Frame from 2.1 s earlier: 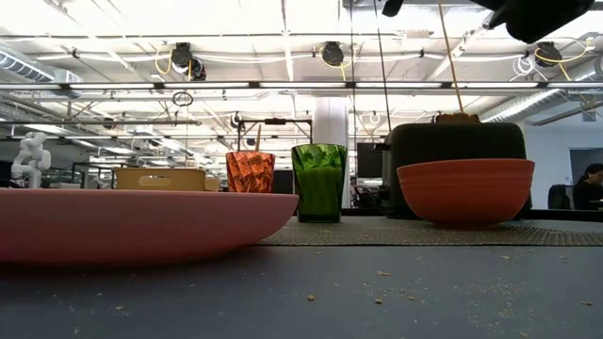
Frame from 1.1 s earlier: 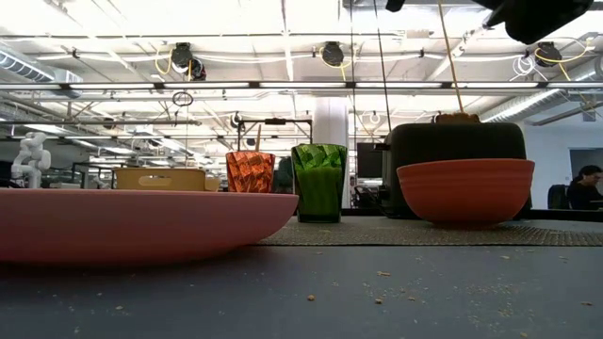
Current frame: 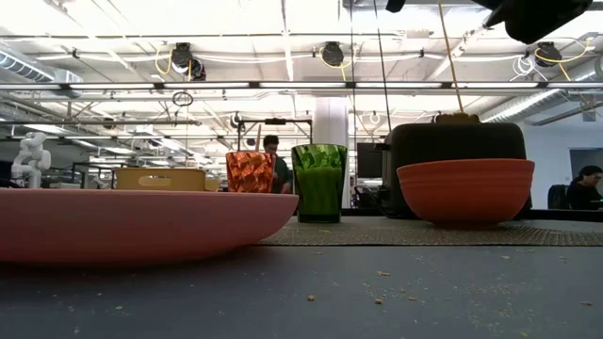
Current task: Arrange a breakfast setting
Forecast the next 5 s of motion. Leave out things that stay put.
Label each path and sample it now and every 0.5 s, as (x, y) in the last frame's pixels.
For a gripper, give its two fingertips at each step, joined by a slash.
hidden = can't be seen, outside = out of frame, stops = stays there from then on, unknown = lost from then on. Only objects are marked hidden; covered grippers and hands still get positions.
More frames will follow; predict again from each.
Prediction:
orange cereal box: hidden hidden hidden (308, 6) (309, 23) (309, 41) (314, 54) (322, 65) stops
robot's left gripper: outside outside outside outside outside outside (292, 30)/outside (296, 43)/(310, 7) (299, 38)/(307, 15) (301, 30)/(307, 16) (302, 28)/(306, 16)
robot's right gripper: outside outside outside outside outside (374, 13)/(371, 22) (386, 35)/(382, 44) (387, 39)/(383, 48) (387, 39)/(383, 48) (387, 38)/(383, 48) (390, 30)/(380, 53)

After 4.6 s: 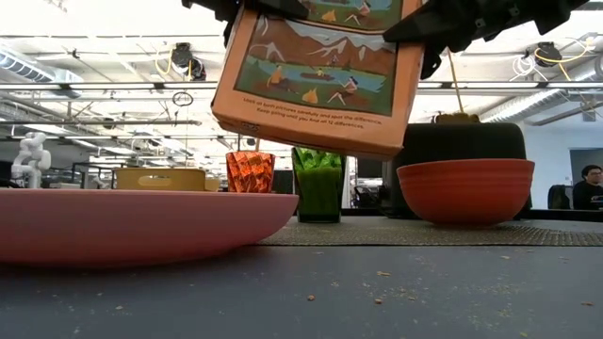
orange cereal box: (321, 68) (318, 68) (313, 66) (295, 55) (243, 47) (184, 40) (155, 55) (137, 75) (133, 99) (123, 115) (113, 130)
robot's left gripper: (302, 29)/(307, 17) (301, 28)/(306, 16) (300, 24)/(304, 12) outside outside outside (143, 20)/(151, 21) (142, 43)/(150, 45) (137, 85)/(145, 87) (120, 118)/(129, 119) (121, 120)/(130, 121)
robot's right gripper: (388, 35)/(382, 48) (391, 29)/(380, 53) (391, 29)/(380, 54) (391, 29)/(379, 52) (390, 28)/(379, 51) (390, 26)/(378, 49) stops

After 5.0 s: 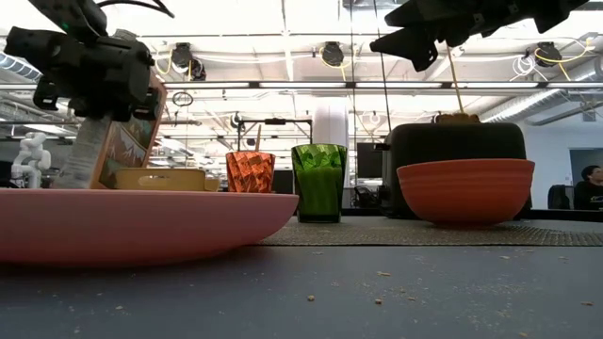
robot's left gripper: (121, 120)/(130, 121) (101, 137)/(128, 140) (97, 139)/(128, 145) (97, 139)/(128, 145) (97, 139)/(128, 144) (95, 137)/(128, 140) (93, 128)/(125, 127) (107, 104)/(137, 104) (119, 74)/(147, 74) (120, 69)/(147, 72) (115, 67)/(152, 72)

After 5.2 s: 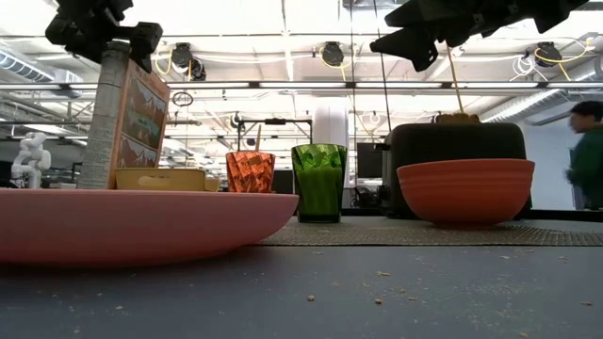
pink plate: (118, 226) (118, 226) (118, 226) (118, 226) (118, 226) (118, 226) (118, 226) (118, 226) (118, 226) (117, 226) (151, 226)
robot's left gripper: (115, 66)/(152, 70) (135, 49)/(171, 53) (144, 38)/(179, 40) (189, 21)/(214, 10) (220, 4)/outside (243, 19)/outside (266, 41)/outside (252, 148)/(254, 131) (223, 201)/(220, 207) (215, 208)/(212, 209) (216, 207)/(216, 207)
robot's right gripper: (388, 22)/(376, 46) (388, 22)/(377, 46) (388, 22)/(377, 46) (388, 22)/(376, 46) (387, 15)/(375, 40) outside/(388, 12) outside/(392, 7) outside/(392, 8) outside/(393, 15) stops

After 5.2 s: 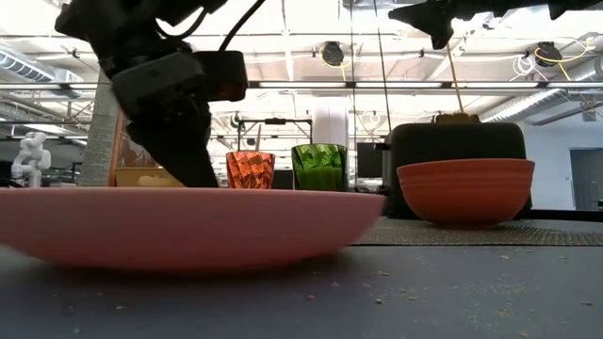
pink plate: (185, 226) (298, 216) (287, 214) stops
robot's left gripper: (221, 205)/(221, 204) (252, 197)/(253, 197) (240, 206)/(241, 206) (236, 207)/(240, 207) (235, 200)/(247, 198) (260, 137)/(272, 127) (273, 121)/(284, 108) stops
robot's right gripper: outside/(393, 15) outside/(393, 15) outside/(393, 14) outside/(393, 14) outside/(393, 15) outside/(389, 8) (395, 30)/(401, 40) (447, 94)/(452, 93) (452, 105)/(454, 106) (448, 116)/(450, 115) (451, 117)/(452, 117)

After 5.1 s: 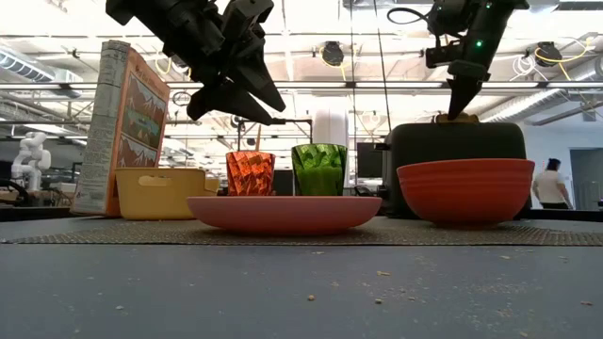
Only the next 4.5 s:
slice of toast: (458, 137) (457, 133) (456, 128) (454, 119) (448, 93) (442, 66) (420, 28) (391, 6) (351, 14) (318, 75)
robot's left gripper: (273, 122)/(283, 109) (273, 122)/(283, 109) (273, 122)/(283, 109) (273, 122)/(283, 109) (273, 122)/(283, 109) (273, 122)/(283, 109) (272, 118)/(281, 105) (261, 103)/(268, 85) (245, 89)/(248, 67) (235, 81)/(235, 56)
robot's right gripper: (451, 117)/(452, 117) (452, 117)/(452, 117) (446, 115)/(446, 115) (450, 98)/(451, 98) (462, 72)/(462, 72) (455, 47)/(455, 47) (434, 9)/(434, 9) outside (373, 3)/(372, 4) (346, 55)/(346, 56)

